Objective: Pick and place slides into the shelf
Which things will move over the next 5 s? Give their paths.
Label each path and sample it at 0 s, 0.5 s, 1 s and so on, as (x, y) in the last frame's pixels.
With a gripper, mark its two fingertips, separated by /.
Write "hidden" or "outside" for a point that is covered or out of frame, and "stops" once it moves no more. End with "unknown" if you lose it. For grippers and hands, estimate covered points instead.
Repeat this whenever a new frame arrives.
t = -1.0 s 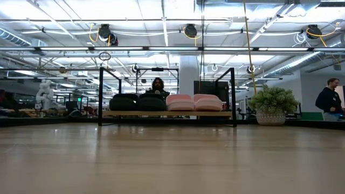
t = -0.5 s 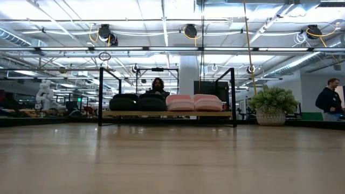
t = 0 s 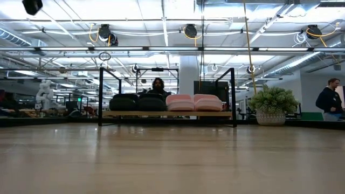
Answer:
robot's left gripper: outside (75, 13)/outside (67, 14)/(65, 3) (66, 18)/(65, 8) (71, 31)/(69, 19) (71, 33)/(69, 22) (73, 56)/(73, 47) (79, 63)/(79, 55) (82, 45)/(77, 36) stops
robot's right gripper: outside outside outside (287, 2)/(287, 2) (287, 22)/(287, 22) (279, 49)/(279, 49) (264, 58)/(264, 58) (265, 62)/(265, 62) (265, 61)/(265, 61) (264, 61)/(264, 61) (263, 54)/(263, 54)

